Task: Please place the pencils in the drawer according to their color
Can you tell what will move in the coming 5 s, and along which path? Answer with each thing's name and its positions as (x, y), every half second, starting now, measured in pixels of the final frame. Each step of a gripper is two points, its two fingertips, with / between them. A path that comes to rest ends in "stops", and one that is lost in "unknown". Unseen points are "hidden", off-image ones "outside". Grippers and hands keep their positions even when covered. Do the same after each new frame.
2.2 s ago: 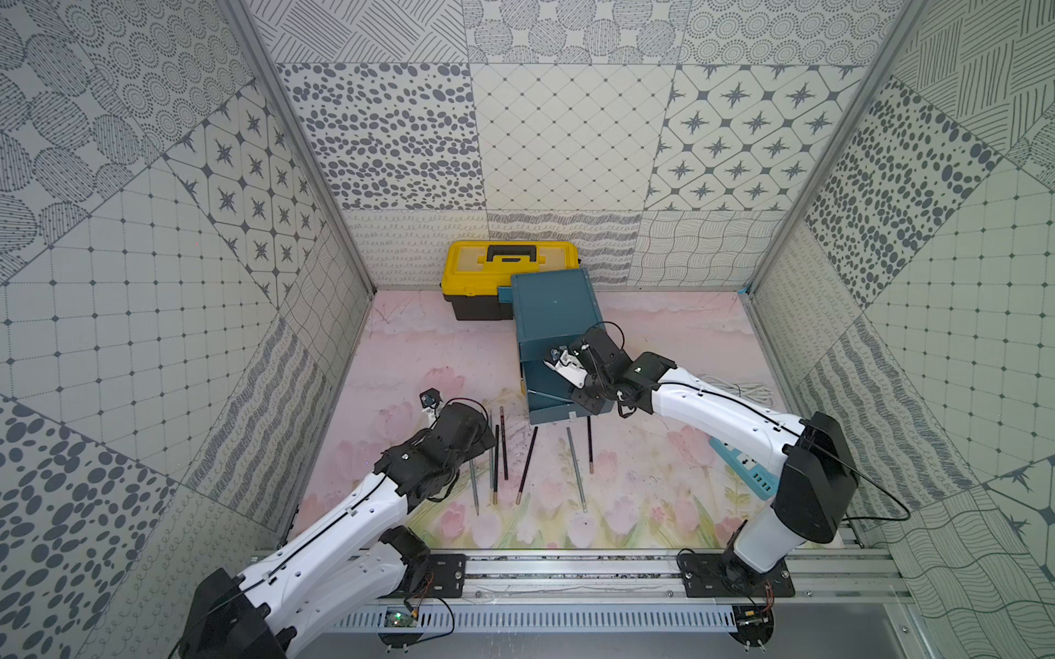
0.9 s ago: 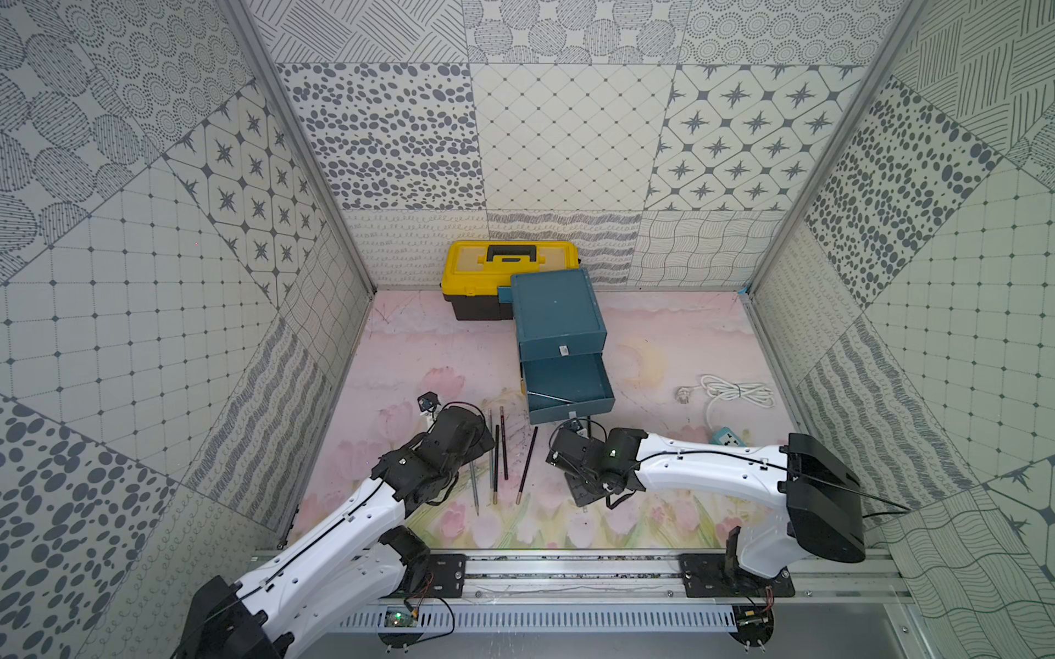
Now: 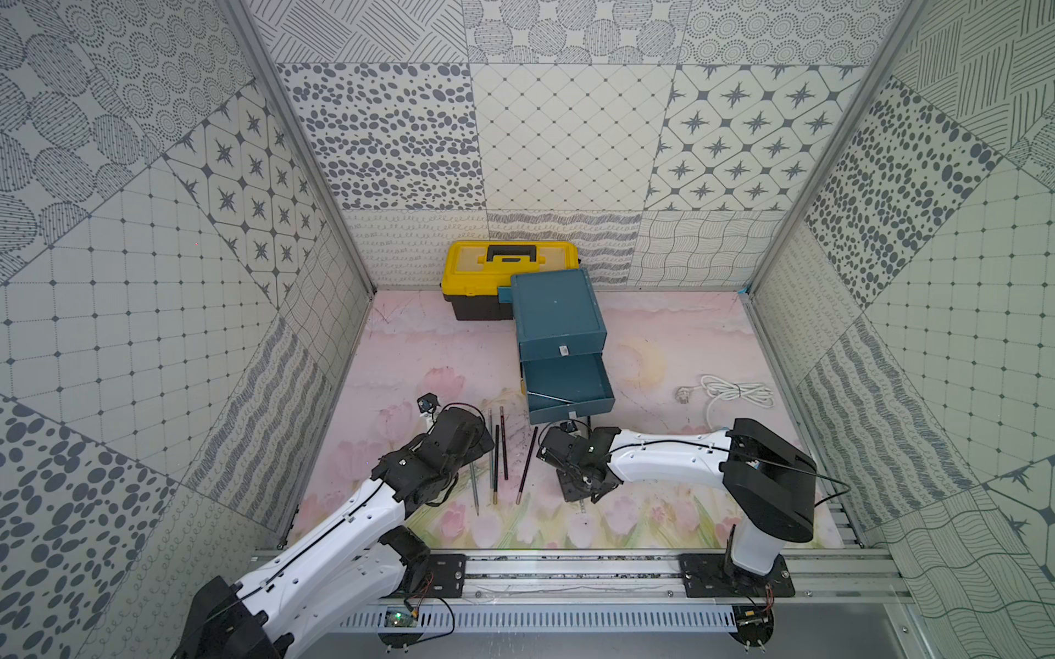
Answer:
light green pencil: (575, 468) (575, 470) (575, 473) (571, 471) (563, 461) (553, 435) (552, 392) (559, 371) stops
robot's right gripper: (576, 487)/(582, 484) (577, 488)/(580, 487) (583, 495)/(586, 493) (583, 497)/(586, 495) (574, 483)/(576, 480) (567, 463)/(569, 460) (571, 417)/(574, 414) (584, 385)/(586, 382) stops

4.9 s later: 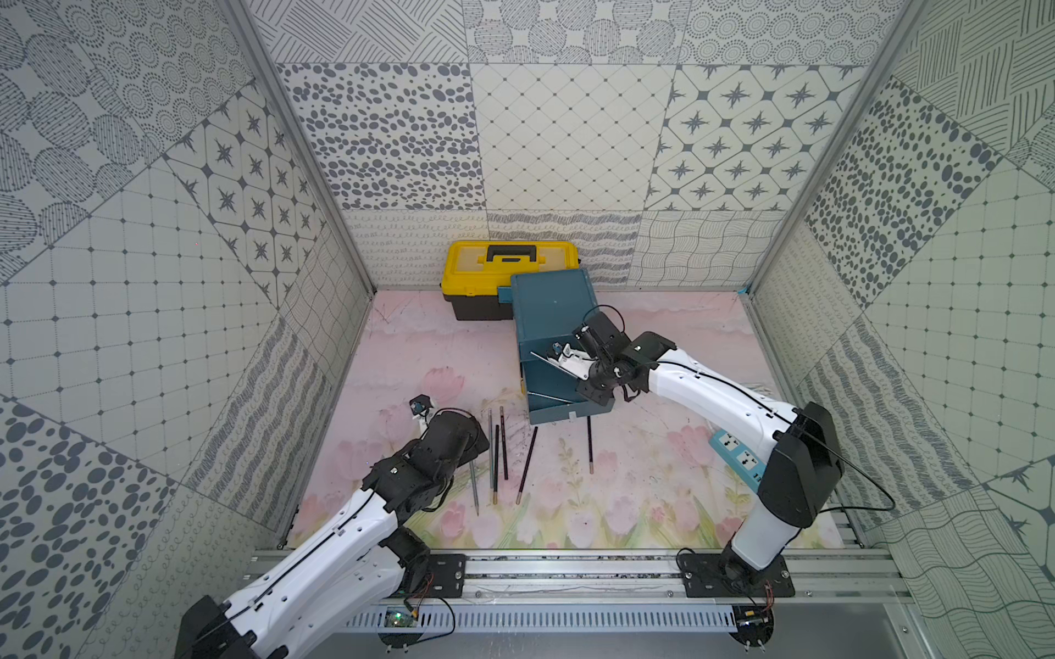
light green pencil: (564, 369) (556, 389) stops
light green pencil: (473, 474) (473, 474) (473, 474) (473, 474) (473, 474) (473, 474) (473, 474) (476, 474) (476, 471) (476, 461) (476, 451)
robot's left gripper: (437, 444)/(476, 424) (440, 444)/(478, 425) (445, 444)/(482, 426) (450, 452)/(485, 439) (458, 462)/(482, 456) (464, 472)/(481, 469) (468, 474)/(479, 472) (474, 474)/(477, 473) (474, 473)/(477, 472) (471, 465)/(474, 465) (469, 448)/(473, 447)
robot's right gripper: (585, 383)/(587, 380) (583, 386)/(588, 377) (582, 385)/(589, 372) (586, 380)/(612, 358) (613, 383)/(654, 370) (638, 374)/(681, 372) stops

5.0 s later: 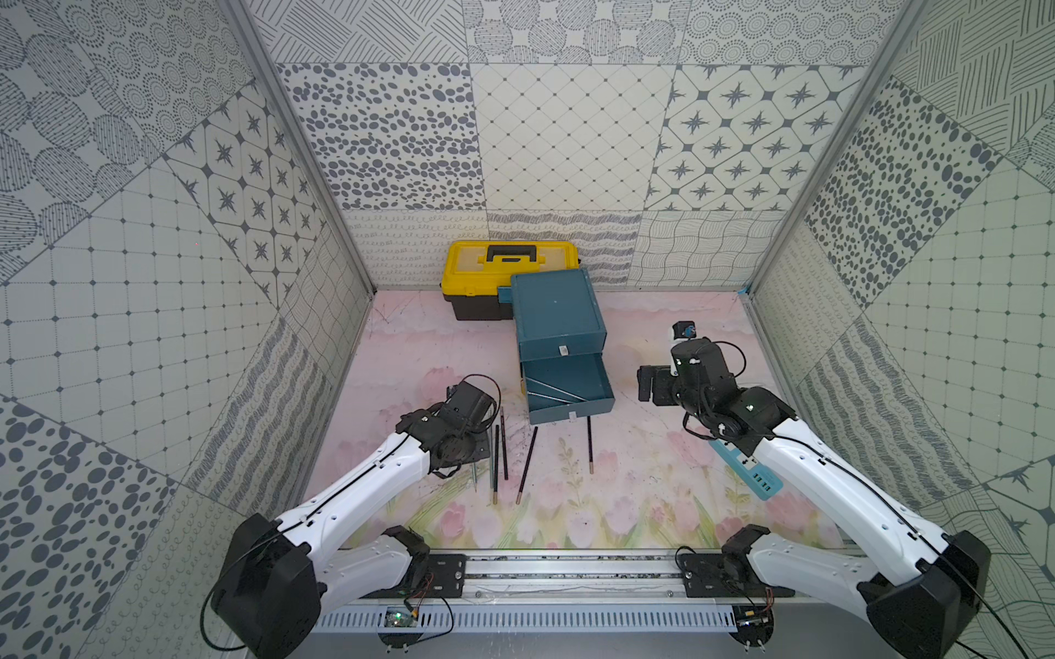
light green pencil: (476, 451) (507, 438) (537, 424) (567, 410) (569, 396) (570, 382) (572, 367) (569, 367) (570, 377) stops
robot's left gripper: (469, 448)/(473, 447) (480, 421)/(483, 421) (523, 423)/(525, 422) (566, 411)/(568, 410) (581, 392)/(582, 390) (581, 377)/(583, 375) (575, 369)/(576, 367) (572, 369)/(573, 367) (568, 371)/(575, 363) (570, 369)/(577, 360) (534, 369)/(548, 353)
robot's right gripper: (640, 373)/(683, 372) (640, 373)/(683, 372) (638, 372)/(681, 370) (639, 373)/(682, 372) (637, 377)/(679, 374) (635, 381)/(677, 378) (634, 382)/(676, 379) (635, 382)/(677, 378) (635, 382)/(676, 378) (634, 382)/(676, 378) (631, 383)/(653, 380)

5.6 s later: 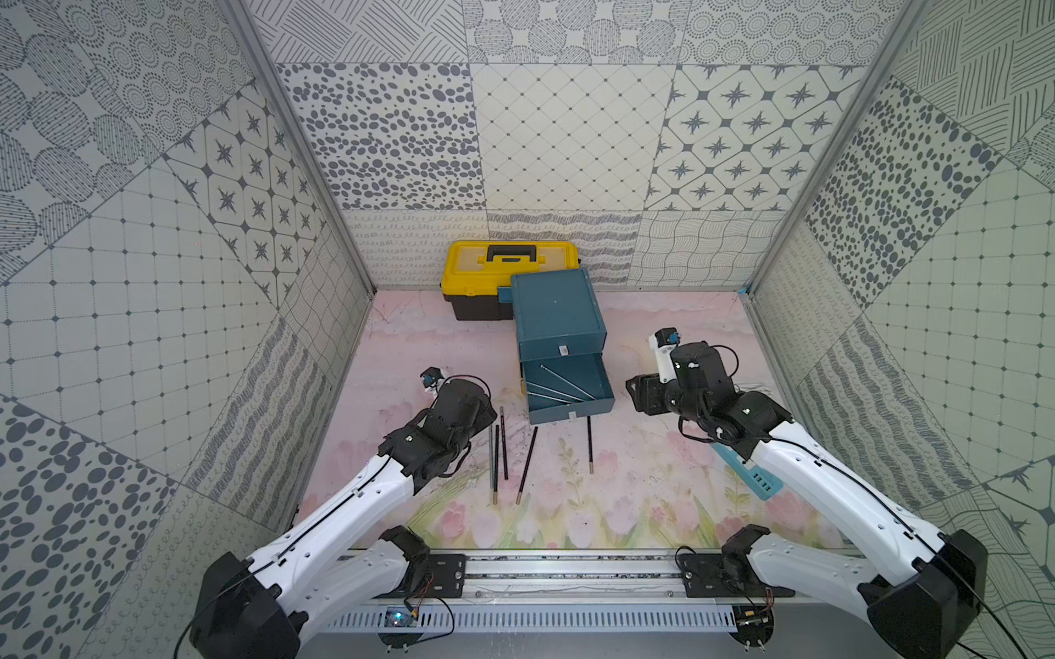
light green pencil: (491, 446) (491, 446) (491, 446) (493, 446) (495, 446) (493, 450) (488, 455) (489, 459) (501, 454) (525, 435) (539, 401)
robot's left gripper: (467, 409)/(487, 396) (470, 435)/(489, 426) (480, 438)/(492, 434) (485, 423)/(494, 420) (487, 421)/(489, 421) (485, 422)/(488, 421) (479, 427)/(482, 426) (478, 432)/(481, 431) (483, 428)/(485, 427) (499, 410)/(500, 408) (514, 375)/(515, 373)

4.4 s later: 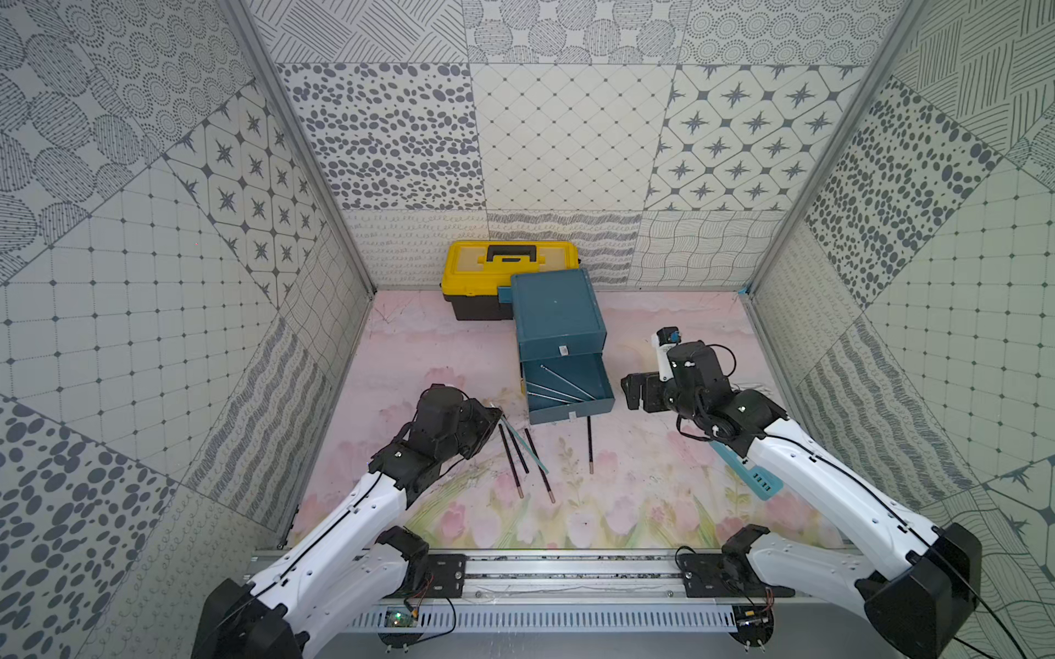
light green pencil: (523, 440) (537, 404) (553, 383) (559, 374) (562, 372) (565, 369) (569, 370) (568, 376) (557, 384) stops
robot's left gripper: (496, 413)/(497, 412) (512, 380)/(513, 378) (527, 357)/(528, 355) (528, 356)/(530, 355) (534, 352)/(536, 350) (541, 353)/(543, 351) (548, 356)/(550, 355) (549, 362)/(551, 361) (544, 370)/(557, 362) (525, 370)/(545, 354) (498, 362)/(520, 342)

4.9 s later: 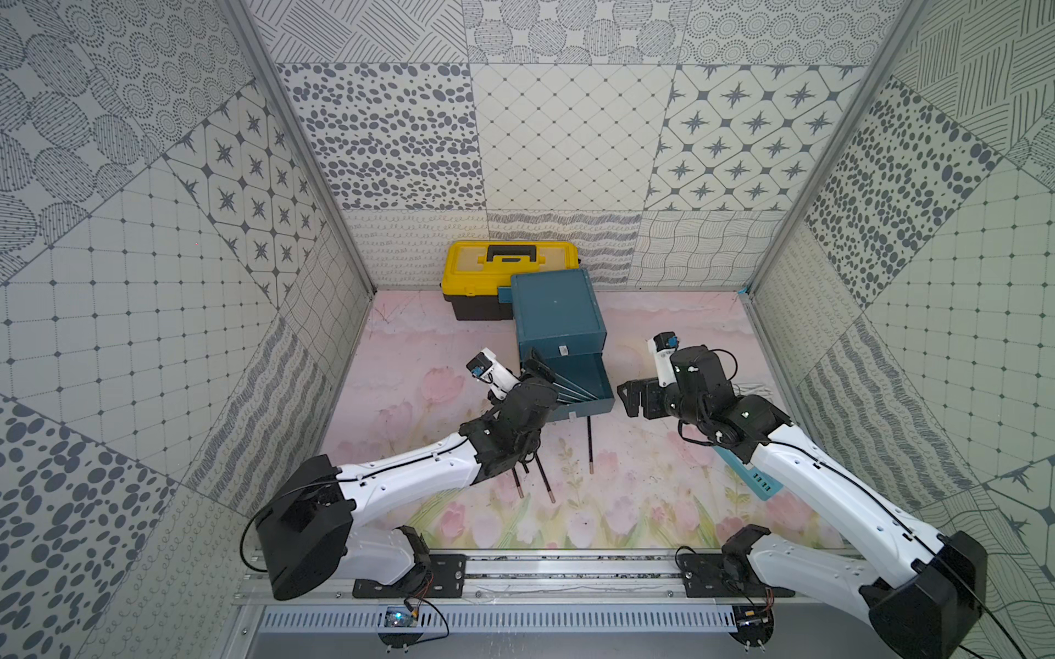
teal drawer: (567, 386) (567, 386) (567, 386) (567, 386) (567, 386) (567, 386) (567, 386) (567, 386) (567, 386) (565, 376) (562, 360)
robot's left gripper: (508, 368)/(533, 348) (490, 362)/(503, 351) (504, 380)/(510, 375) (516, 378)/(519, 376) (518, 368)/(521, 366) (519, 367)/(521, 365) (518, 365)/(522, 361) (497, 377)/(515, 363) (477, 394)/(507, 370) (470, 419)/(503, 397) (481, 429)/(514, 409)
robot's right gripper: (620, 389)/(658, 383) (619, 389)/(658, 384) (619, 389)/(657, 384) (617, 390)/(655, 385) (616, 389)/(654, 384) (616, 389)/(654, 384) (616, 389)/(654, 384) (619, 404)/(656, 399) (591, 427)/(626, 424) (577, 399)/(611, 401) (571, 379)/(603, 386)

